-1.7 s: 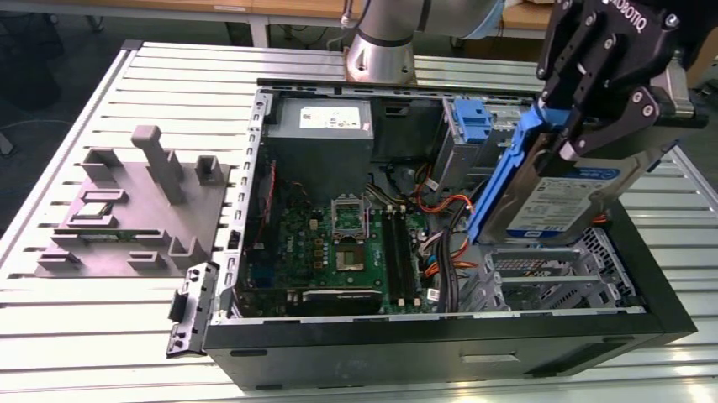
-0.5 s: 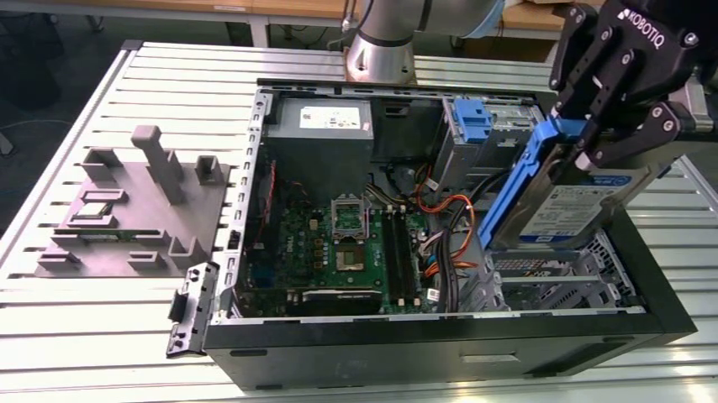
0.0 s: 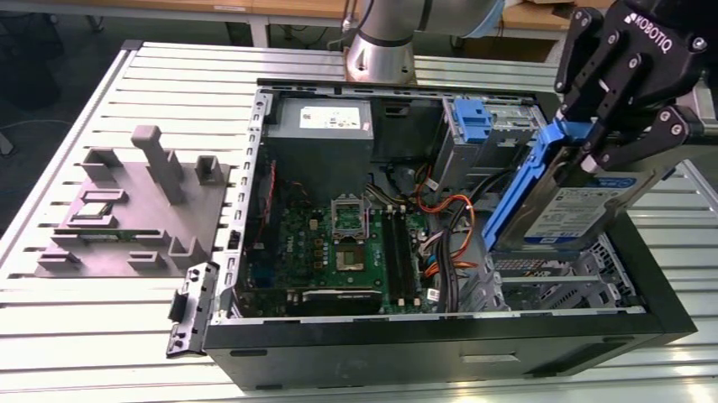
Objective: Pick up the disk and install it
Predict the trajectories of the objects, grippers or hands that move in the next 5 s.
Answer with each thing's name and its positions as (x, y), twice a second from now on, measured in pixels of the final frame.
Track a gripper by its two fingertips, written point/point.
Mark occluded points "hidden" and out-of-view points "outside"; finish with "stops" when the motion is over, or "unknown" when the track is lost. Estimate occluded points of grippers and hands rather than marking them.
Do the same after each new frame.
hard drive in blue caddy: (579, 193) (585, 195) (588, 199) (589, 205) (590, 209) (590, 213) (589, 217) (589, 219) stops
gripper: (554, 155)/(567, 179) (561, 156)/(573, 181) (565, 161)/(578, 186) (566, 167)/(579, 193) (567, 173)/(580, 199) (566, 177)/(579, 203) (565, 181)/(578, 207) (566, 183)/(578, 209) (565, 185)/(577, 211) (563, 187)/(575, 213) (562, 189)/(573, 215)

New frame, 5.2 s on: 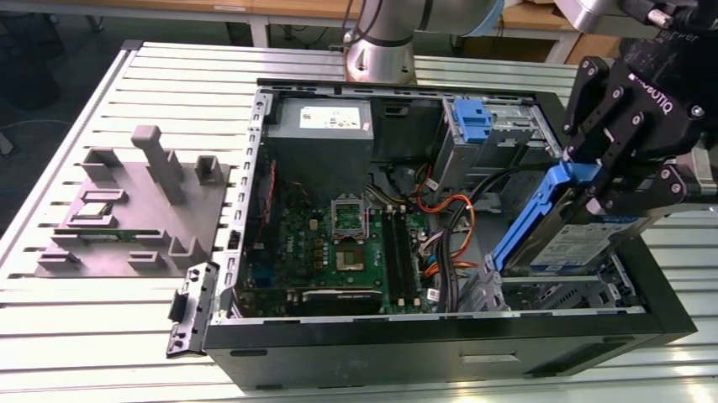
hard drive in blue caddy: (586, 225) (584, 227) (583, 228) (583, 228) (568, 243) (544, 267) (525, 287) stops
gripper: (561, 190)/(573, 216) (559, 193)/(571, 218) (558, 194)/(570, 220) (558, 194)/(570, 220) (558, 194)/(570, 221) (556, 192)/(571, 224) (553, 202)/(564, 227) (552, 217)/(555, 224) (549, 226)/(549, 226) (544, 231)/(544, 232) (545, 232)/(545, 232)

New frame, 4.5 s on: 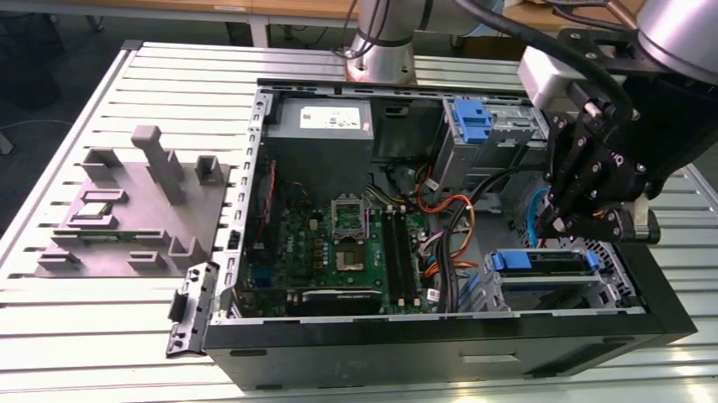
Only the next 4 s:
gripper: (544, 231)/(544, 232) (545, 232)/(545, 232) (545, 232)/(545, 232) (547, 232)/(547, 232) (554, 232)/(554, 233) (556, 233)/(556, 233) (556, 232)/(557, 233) (567, 231)/(567, 231) (577, 229)/(577, 229)

